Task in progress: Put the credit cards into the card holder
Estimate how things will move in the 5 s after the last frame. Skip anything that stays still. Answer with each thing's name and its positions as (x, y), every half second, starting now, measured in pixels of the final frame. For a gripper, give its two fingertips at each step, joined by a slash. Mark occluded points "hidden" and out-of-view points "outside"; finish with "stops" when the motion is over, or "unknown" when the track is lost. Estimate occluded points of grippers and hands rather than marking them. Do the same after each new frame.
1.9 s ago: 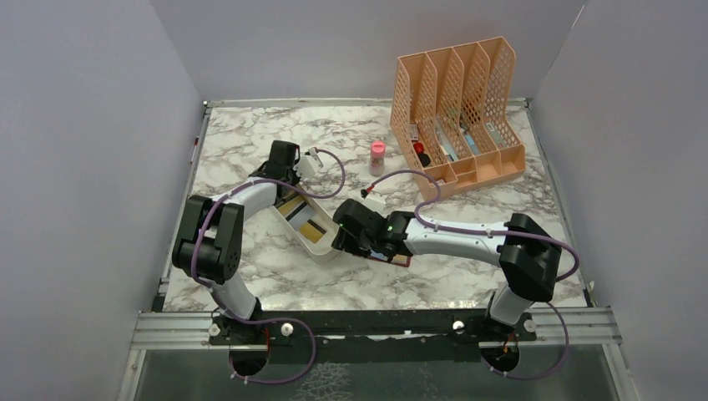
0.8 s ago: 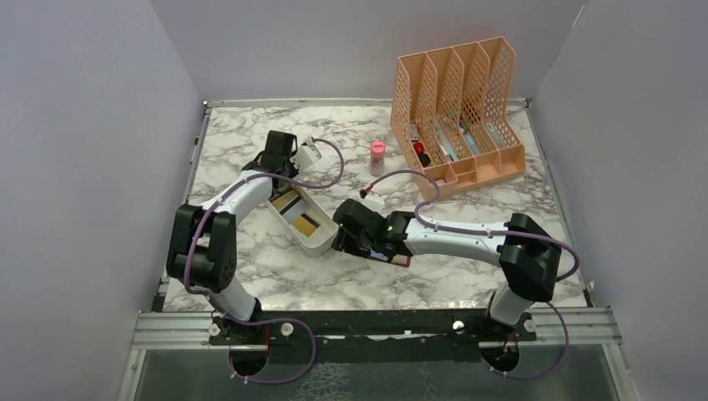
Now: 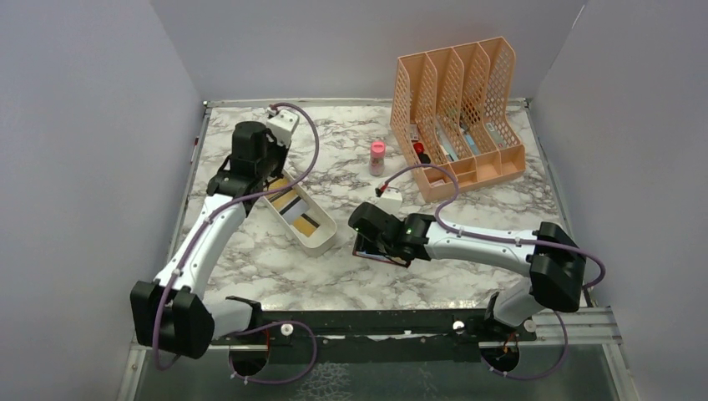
grey card with black stripe: hidden (297, 178) (299, 187) (300, 191) (304, 195) (297, 188) stops
robot's left gripper: (282, 155)/(282, 155) (295, 172)/(295, 172) (300, 190)/(300, 190) (299, 189)/(299, 189) (305, 193)/(305, 193) (295, 186)/(295, 186) stops
robot's right gripper: (357, 242)/(370, 244) (367, 248)/(382, 249) (363, 243)/(379, 243) (368, 244)/(374, 244) (380, 247)/(380, 247) (354, 237)/(371, 237) stops

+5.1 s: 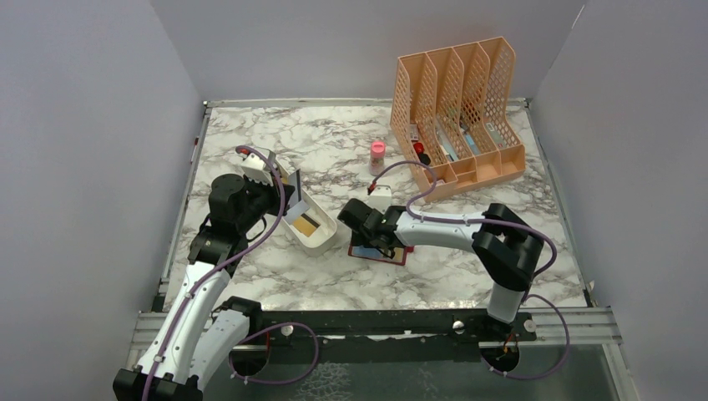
grey card with black stripe: (294, 186) (294, 186) (294, 186) (297, 189) (310, 198) (336, 219) (354, 230) (363, 232) (372, 234) (377, 236) (367, 239)
robot's left gripper: (293, 186)/(293, 186) (293, 186)/(293, 186) (293, 186)/(293, 186) (298, 188)/(298, 188) (307, 193)/(307, 193) (337, 218)/(337, 218) (355, 224)/(355, 224) (358, 227)/(358, 227) (370, 232)/(370, 232) (377, 231)/(377, 231) (369, 233)/(369, 233)
robot's right gripper: (359, 238)/(379, 240) (357, 240)/(377, 241) (361, 240)/(375, 241) (362, 241)/(376, 243) (364, 240)/(373, 242) (368, 241)/(375, 243) (369, 241)/(375, 243) (367, 242)/(374, 243) (372, 239)/(383, 241) (385, 240)/(389, 240) (392, 248)/(392, 248)

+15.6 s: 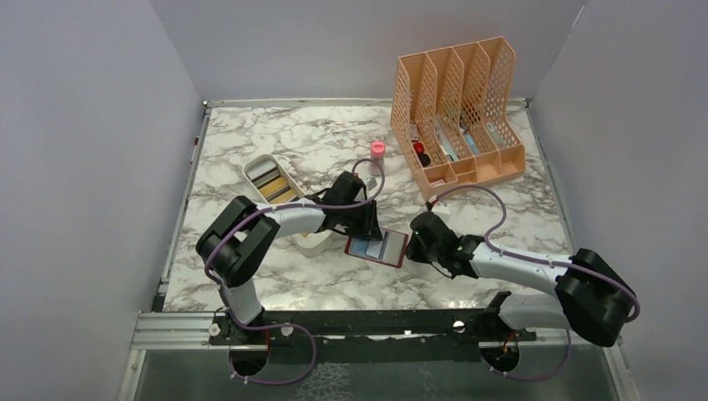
grey card with black stripe: (377, 245) (383, 248) (383, 248) (383, 248) (383, 249) (383, 249) (386, 251) (390, 252) (399, 252) (406, 252) (407, 252)
red card holder with blue pockets: (376, 246) (378, 248) (378, 248) (378, 248) (375, 247) (375, 247) (377, 248) (380, 250) (387, 251) (394, 252) (395, 252)
robot's left gripper: (375, 238)/(382, 238) (380, 242)/(387, 242) (374, 238)/(384, 239) (375, 241)/(385, 242) (387, 245)/(396, 246) (381, 244)/(392, 245) (377, 243)/(389, 244) (386, 246)/(398, 247) (393, 248)/(405, 249) (401, 248)/(411, 248) (369, 214)/(385, 216)
robot's right gripper: (406, 250)/(410, 250) (405, 250)/(408, 250) (407, 251)/(410, 252) (407, 254)/(410, 254) (404, 252)/(407, 253) (407, 253)/(410, 254) (408, 253)/(410, 254) (408, 255)/(411, 255) (412, 252)/(415, 252) (421, 252)/(424, 253) (407, 247)/(412, 249)

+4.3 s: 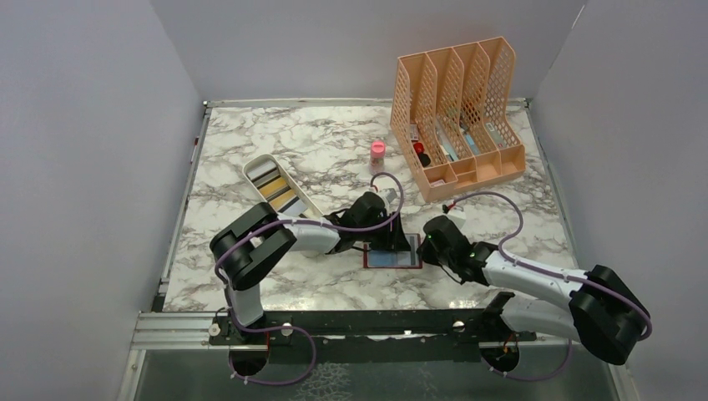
robot's left gripper: (399, 248)/(410, 248) (390, 233)/(401, 234) (329, 198)/(359, 202) (294, 205)/(326, 209) (292, 205)/(324, 208) (294, 206)/(327, 210) (331, 228)/(353, 233) (365, 238)/(367, 239) (388, 241)/(388, 241) (403, 249)/(403, 250) (390, 229)/(395, 230)
robot's right gripper: (418, 250)/(421, 251) (415, 250)/(419, 251) (384, 247)/(393, 248) (374, 249)/(385, 249) (373, 249)/(384, 248) (376, 247)/(378, 247) (380, 250)/(380, 250) (384, 246)/(384, 246) (386, 245)/(388, 245) (393, 247)/(398, 247) (399, 255)/(402, 255)

